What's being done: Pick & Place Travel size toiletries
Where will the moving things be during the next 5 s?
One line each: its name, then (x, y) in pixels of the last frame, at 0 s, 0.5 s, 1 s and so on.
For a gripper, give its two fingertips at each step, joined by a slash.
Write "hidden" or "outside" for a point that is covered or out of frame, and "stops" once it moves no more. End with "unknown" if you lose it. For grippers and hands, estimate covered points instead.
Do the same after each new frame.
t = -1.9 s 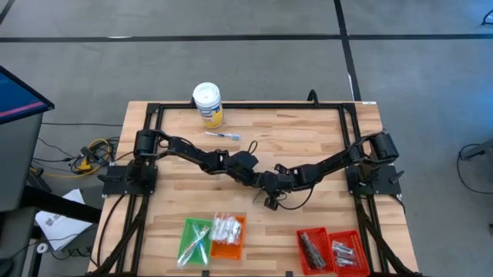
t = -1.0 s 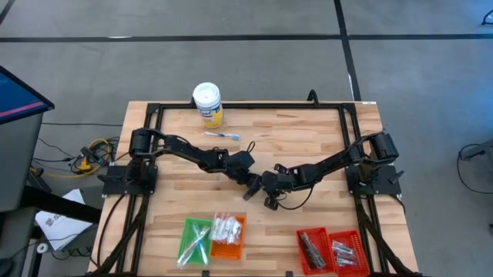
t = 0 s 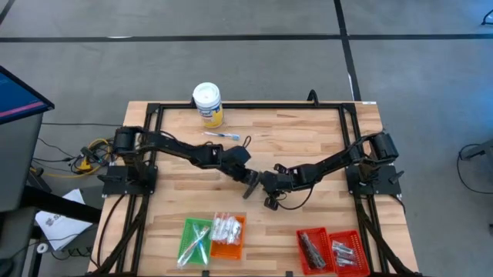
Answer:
black comb in clear wrapper: (253, 186) (240, 169) (239, 139) (245, 127) (246, 126) (248, 127) (263, 132) (300, 170) (324, 222) (319, 246) (313, 249)
robot's left gripper: (255, 182)/(255, 182) (241, 165)/(241, 165) (237, 136)/(237, 136) (242, 121)/(242, 121) (244, 119)/(244, 119) (244, 121)/(244, 121) (244, 130)/(244, 131) (242, 138)/(243, 140) (260, 165)/(262, 166) (270, 181)/(271, 183) (266, 186)/(267, 188)
robot's right gripper: (267, 191)/(267, 191) (266, 190)/(267, 187) (256, 147)/(258, 143) (262, 124)/(260, 121) (249, 134)/(247, 130) (246, 133)/(246, 132) (255, 136)/(255, 136) (301, 172)/(301, 171) (326, 224)/(326, 224) (322, 251)/(322, 251) (318, 255)/(318, 255)

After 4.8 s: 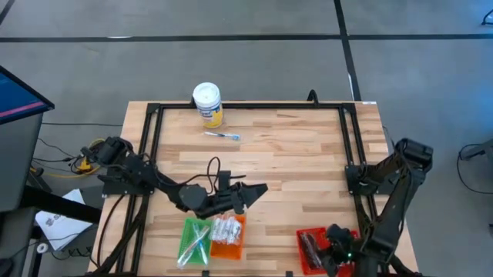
robot's left gripper: (267, 184)/(268, 186) (266, 186)/(267, 189) (266, 186)/(267, 189) (266, 187)/(267, 189) (266, 187)/(267, 190) (266, 187)/(267, 189) (266, 184)/(267, 187) (271, 173)/(273, 176) (266, 160)/(269, 163) (246, 137)/(251, 142) (227, 129)/(231, 135)
robot's right gripper: (319, 252)/(320, 252) (317, 253)/(317, 253) (316, 253)/(317, 252) (317, 257)/(318, 255) (316, 257)/(318, 254) (315, 259)/(318, 254) (307, 249)/(309, 243) (302, 234)/(303, 227) (296, 215)/(297, 208) (281, 181)/(282, 176) (269, 158)/(270, 154)

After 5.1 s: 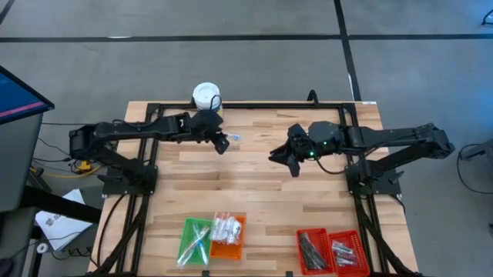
wrapped blue and white toothbrush: (223, 135) (223, 135) hidden (223, 135) hidden (225, 138) (227, 150) (228, 156) (228, 158) hidden hidden
robot's left gripper: (223, 130)/(228, 136) (225, 138)/(226, 138) (225, 133)/(225, 133) (225, 136)/(225, 136) (226, 139)/(226, 139) (223, 130)/(223, 130) (227, 141)/(227, 141) (232, 143)/(232, 143) (232, 146)/(234, 150) (228, 150)/(233, 162) (238, 148)/(246, 156)

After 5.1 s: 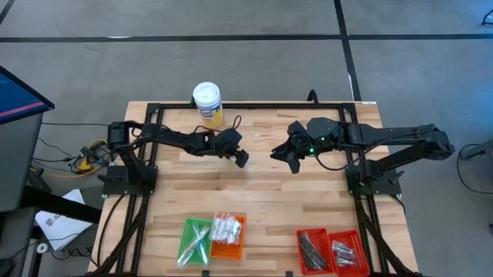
wrapped blue and white toothbrush: hidden hidden hidden hidden hidden (228, 159) (226, 161) (223, 166) (220, 171) (212, 205) (201, 237)
robot's left gripper: (239, 147)/(248, 155) (245, 156)/(247, 168) (251, 156)/(256, 166) (253, 169)/(256, 177) (238, 168)/(239, 180) (229, 152)/(231, 161) (218, 160)/(220, 169) (218, 172)/(218, 172) (218, 173)/(218, 173) (211, 206)/(211, 206) (196, 246)/(196, 246)
robot's right gripper: (270, 155)/(272, 151) (270, 155)/(272, 151) (270, 149)/(272, 145) (270, 149)/(272, 145) (270, 147)/(272, 143) (270, 152)/(272, 148) (270, 151)/(272, 147) (266, 155)/(268, 151) (266, 164)/(267, 159) (284, 180)/(282, 174) (291, 189)/(288, 183)

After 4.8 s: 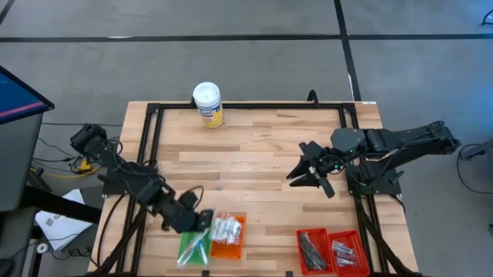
wrapped blue and white toothbrush: (203, 233) (198, 244) (195, 249) stops
robot's left gripper: (203, 229)/(203, 229) (193, 250)/(193, 250) (194, 251)/(194, 251) (192, 248)/(194, 248) (193, 247)/(200, 248) (201, 231)/(205, 231) (216, 203)/(216, 203) (228, 185)/(228, 185) (236, 176)/(236, 176) stops
robot's right gripper: (290, 185)/(287, 179) (293, 194)/(290, 187) (295, 197)/(291, 191) (295, 198)/(291, 191) (295, 197)/(291, 191) (296, 187)/(294, 181) (320, 150)/(319, 143) (333, 145)/(333, 140) (330, 150)/(329, 144) (316, 159)/(315, 153) (313, 148)/(314, 143)

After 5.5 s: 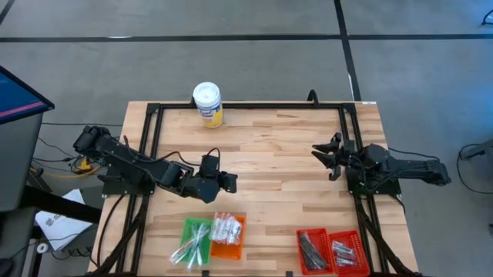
robot's left gripper: (237, 175)/(237, 175) (237, 171)/(237, 171) (245, 167)/(245, 167) (231, 167)/(231, 167) (198, 163)/(198, 163) (193, 150)/(193, 151) (197, 155)/(197, 156) stops

